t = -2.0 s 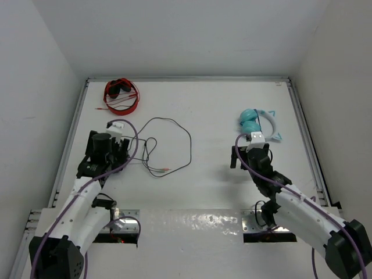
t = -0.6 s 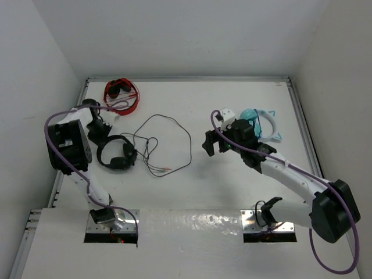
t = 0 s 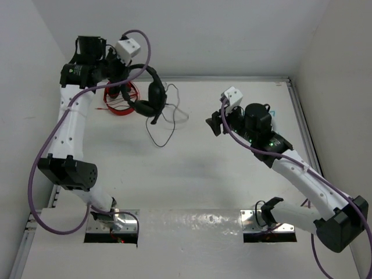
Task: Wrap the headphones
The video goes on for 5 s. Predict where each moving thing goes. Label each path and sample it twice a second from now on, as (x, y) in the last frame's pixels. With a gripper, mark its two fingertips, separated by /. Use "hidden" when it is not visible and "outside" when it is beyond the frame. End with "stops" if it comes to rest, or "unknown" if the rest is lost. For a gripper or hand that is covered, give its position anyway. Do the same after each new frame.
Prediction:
black wired headphones: (144, 92) (170, 85) (174, 87) (179, 90) (182, 94) (187, 92) (192, 88) (185, 64) (183, 64) (183, 66) (184, 68)
robot's left gripper: (128, 74)/(128, 74) (152, 69)/(152, 69) (149, 65)/(149, 65) (162, 76)/(162, 76) (164, 95)/(164, 95) (175, 101)/(175, 101) (177, 69)/(177, 69) (164, 50)/(164, 50) (162, 52)/(162, 52) stops
robot's right gripper: (207, 118)/(218, 110) (203, 124)/(219, 108) (206, 114)/(225, 104) (199, 87)/(199, 87) (202, 43)/(202, 43) (190, 52)/(190, 52) (196, 100)/(210, 95) (184, 103)/(199, 98) (189, 99)/(202, 98) (191, 110)/(199, 107) (195, 102)/(207, 100)

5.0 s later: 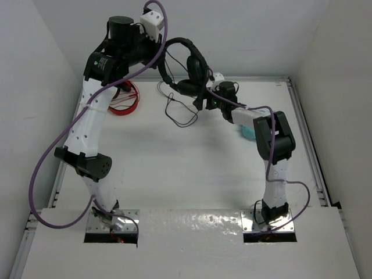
black wired headphones: (184, 68) (183, 72) (173, 96) (151, 133) (149, 141) (155, 147) (167, 152) (177, 109) (168, 51) (156, 56) (162, 94)
robot's left gripper: (163, 54)/(163, 54) (163, 55)/(163, 55) (158, 70)/(158, 70) (142, 113)/(142, 113) (143, 120)/(143, 120) (147, 132)/(147, 132) (163, 133)/(163, 134) (185, 109)/(185, 110) (152, 53)/(152, 53) (137, 60)/(137, 60) (146, 88)/(146, 88)
robot's right gripper: (195, 102)/(207, 100) (206, 107)/(206, 107) (255, 102)/(255, 102) (253, 88)/(253, 88) (278, 87)/(278, 87) (283, 67)/(283, 67) (284, 42)/(284, 42) (237, 72)/(237, 72) (200, 128)/(200, 128) (162, 143)/(162, 143) (158, 76)/(158, 76)

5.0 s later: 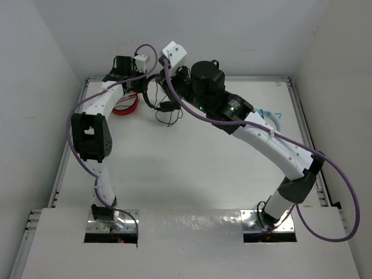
black wired headphones: (162, 94) (160, 107) (163, 104) (169, 70) (171, 54) (166, 42) (155, 51) (156, 94) (162, 99) (168, 90) (172, 75)
robot's left gripper: (146, 88)/(146, 88) (146, 97)/(147, 97) (151, 89)/(151, 89) (154, 55)/(154, 55) (153, 46)/(153, 46) (148, 42)/(148, 42) (132, 53)/(132, 53) (138, 85)/(138, 85) (151, 84)/(151, 84) (157, 74)/(157, 74) (160, 58)/(160, 58)
robot's right gripper: (158, 76)/(158, 76) (211, 55)/(211, 55) (219, 48)/(219, 48) (177, 86)/(181, 85) (185, 110)/(196, 108) (188, 115)/(188, 115) (151, 146)/(151, 146) (180, 83)/(180, 83) (220, 55)/(220, 55) (213, 67)/(215, 67) (185, 100)/(193, 100)

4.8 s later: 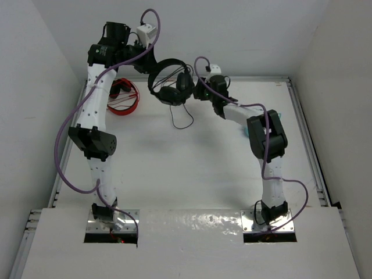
black wired headphones: (171, 82) (173, 60) (171, 52) (168, 45) (163, 52) (162, 79) (167, 98) (172, 93) (175, 72) (176, 61) (174, 49)
robot's left gripper: (159, 69)/(159, 69) (158, 49)/(158, 49) (153, 38)/(154, 38) (150, 35)/(150, 35) (142, 45)/(142, 45) (144, 75)/(144, 75) (154, 88)/(154, 88) (163, 85)/(163, 85) (163, 56)/(163, 57) (162, 47)/(162, 47) (159, 42)/(159, 42)
robot's right gripper: (194, 89)/(200, 89) (184, 115)/(193, 113) (184, 125)/(193, 118) (169, 119)/(170, 118) (145, 149)/(145, 149) (133, 114)/(133, 114) (191, 76)/(191, 76) (198, 72)/(199, 72) (187, 91)/(194, 90) (185, 102)/(196, 101) (185, 115)/(186, 115)

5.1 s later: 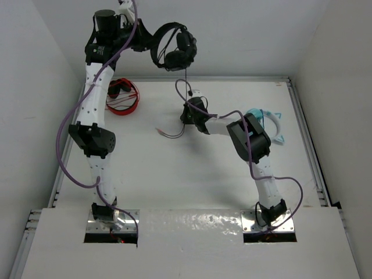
black wired headphones: (174, 47) (161, 67) (159, 85) (162, 97) (170, 89) (170, 75) (168, 75) (164, 96) (163, 94) (163, 88) (161, 87)
robot's left gripper: (156, 41)/(156, 41) (144, 61)/(144, 61) (145, 79)/(146, 79) (154, 82)/(154, 82) (160, 79)/(161, 79) (156, 70)/(157, 70) (154, 71)/(154, 71) (152, 84)/(152, 85) (151, 79)/(151, 80) (148, 71)/(148, 71) (146, 72)/(146, 73)
robot's right gripper: (182, 117)/(183, 117) (142, 134)/(142, 134) (173, 114)/(173, 114) (197, 81)/(198, 80) (185, 76)/(185, 76) (193, 99)/(194, 99) (143, 98)/(143, 98) (165, 75)/(165, 74) (191, 79)/(192, 79) (161, 100)/(161, 100) (160, 88)/(160, 88)

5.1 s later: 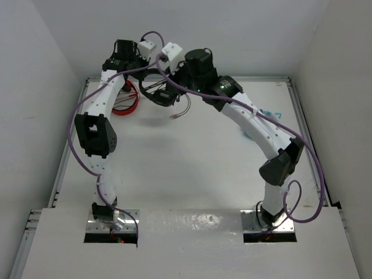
black wired headphones: (160, 88) (169, 83) (172, 77) (173, 69) (173, 66) (173, 64) (173, 63) (173, 63) (173, 61) (167, 73) (164, 91)
robot's left gripper: (145, 73)/(145, 74) (156, 66)/(157, 66) (159, 58)/(159, 58) (160, 55)/(160, 55) (160, 53)/(160, 53) (159, 52)/(159, 52) (158, 51)/(159, 51) (159, 56)/(159, 56) (158, 63)/(158, 63) (147, 70)/(148, 70) (150, 86)/(151, 86)
robot's right gripper: (173, 80)/(173, 79) (209, 59)/(209, 59) (196, 72)/(198, 72) (187, 81)/(196, 81) (188, 98)/(197, 99) (187, 94)/(197, 94) (187, 84)/(196, 86) (186, 98)/(186, 98) (174, 101)/(174, 101) (162, 109)/(162, 109) (154, 102)/(154, 102)

